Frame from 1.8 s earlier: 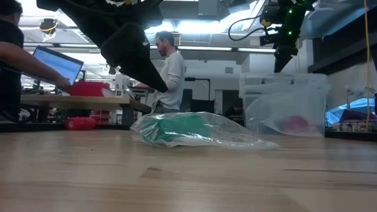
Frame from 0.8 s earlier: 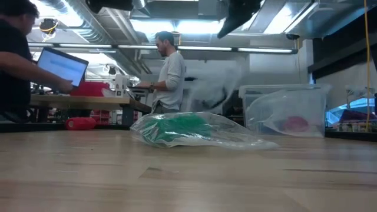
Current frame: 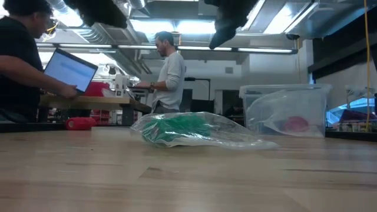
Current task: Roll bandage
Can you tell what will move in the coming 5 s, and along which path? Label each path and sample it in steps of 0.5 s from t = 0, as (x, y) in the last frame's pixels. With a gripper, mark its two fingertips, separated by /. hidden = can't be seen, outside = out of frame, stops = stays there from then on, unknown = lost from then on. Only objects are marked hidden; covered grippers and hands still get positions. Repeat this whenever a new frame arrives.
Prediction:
green bandage roll in clear bag: (191, 130) (191, 130) (190, 130) (187, 129) (184, 129) (196, 116) (241, 66) (260, 48) (272, 77) (274, 112) (274, 115)
robot's left gripper: (126, 26)/(125, 22) (130, 70)/(130, 68) (156, 95)/(157, 95) (164, 116)/(166, 115) (160, 133)/(162, 132) (158, 125)/(160, 124) (147, 74)/(148, 72) stops
robot's right gripper: (212, 41)/(210, 47) (219, 44)/(209, 52) (259, 95)/(237, 100) (240, 155)/(220, 139) (219, 142)/(211, 124) (220, 124)/(219, 123) (245, 36)/(245, 36) (265, 40)/(265, 40) (275, 63)/(275, 63) (275, 92)/(275, 92) (277, 87)/(280, 85)

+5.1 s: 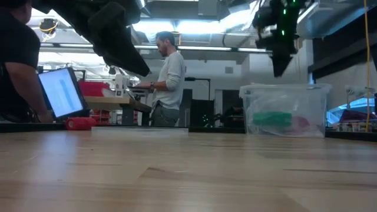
clear lid with black handle: (140, 132) (140, 132) (140, 132) (131, 132) (123, 132) (139, 103) (155, 75) (171, 50) (178, 37) stops
robot's left gripper: (146, 74)/(147, 72) (144, 86)/(146, 86) (128, 109)/(127, 110) (128, 131)/(125, 132) (129, 135)/(128, 135) (142, 83)/(142, 83) (157, 40)/(157, 40) (172, 3)/(172, 3) outside outside outside
robot's right gripper: (276, 78)/(280, 77) (228, 45)/(231, 50) (205, 52)/(204, 59) (209, 64)/(208, 70) (204, 82)/(205, 87) (205, 72)/(205, 78) (202, 68)/(203, 73) (199, 61)/(204, 54) (192, 52)/(198, 40) (190, 41)/(195, 32) (192, 39)/(193, 37)

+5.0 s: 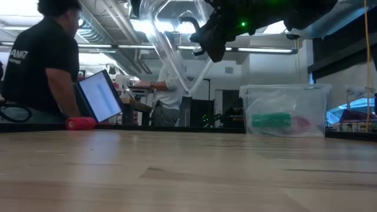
clear lid with black handle: (178, 37) (193, 25) (234, 28) (267, 49) (281, 67) (283, 76) (285, 85) (287, 87) (287, 87) (285, 86) (283, 86)
robot's left gripper: outside outside (144, 22)/(145, 16) (150, 34)/(152, 30) (155, 33)/(156, 29) (155, 33)/(156, 28) (155, 33)/(156, 28) (156, 32)/(157, 27) (155, 28)/(156, 23) (156, 26)/(157, 21) (157, 24)/(157, 19)
robot's right gripper: (192, 39)/(193, 37) (202, 23)/(202, 22) (232, 15)/(233, 14) (267, 43)/(267, 43) (278, 65)/(277, 65) (275, 75)/(275, 76) (279, 83)/(278, 83) (279, 85)/(279, 85) (280, 93)/(279, 93) (280, 88)/(279, 87) (273, 76)/(272, 75)

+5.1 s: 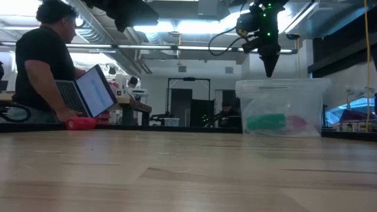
green bandage roll in clear bag: (269, 118) (269, 118) (269, 113) (271, 118) (271, 118) (280, 119) stops
robot's left gripper: (157, 25)/(157, 19) (157, 24)/(157, 19) (157, 23)/(157, 18) (157, 23)/(157, 18) (157, 23)/(157, 18) (158, 19)/(158, 14) (158, 20)/(158, 14) (158, 20)/(158, 14) (158, 20)/(158, 15) (158, 20)/(158, 15) (160, 15)/(159, 9)
robot's right gripper: (270, 76)/(270, 76) (270, 81)/(275, 80) (277, 91)/(282, 89) (281, 87)/(286, 85) (303, 75)/(308, 74) (315, 89)/(319, 85) (308, 77)/(312, 74) (252, 76)/(258, 77) (241, 89)/(247, 89) (242, 84)/(248, 84) (242, 35)/(247, 37)

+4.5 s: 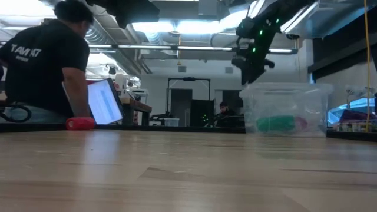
robot's left gripper: (158, 20)/(158, 15) (160, 15)/(159, 9) (148, 4)/outside (134, 7)/(134, 6) (113, 19)/(113, 19) (107, 33)/(107, 33) (104, 49)/(104, 49) (105, 58)/(105, 58) stops
robot's right gripper: (242, 84)/(248, 84) (242, 35)/(247, 37) (242, 21)/(242, 29) (269, 21)/(268, 25) (280, 44)/(280, 44) (286, 54)/(285, 54) (288, 63)/(287, 63) stops

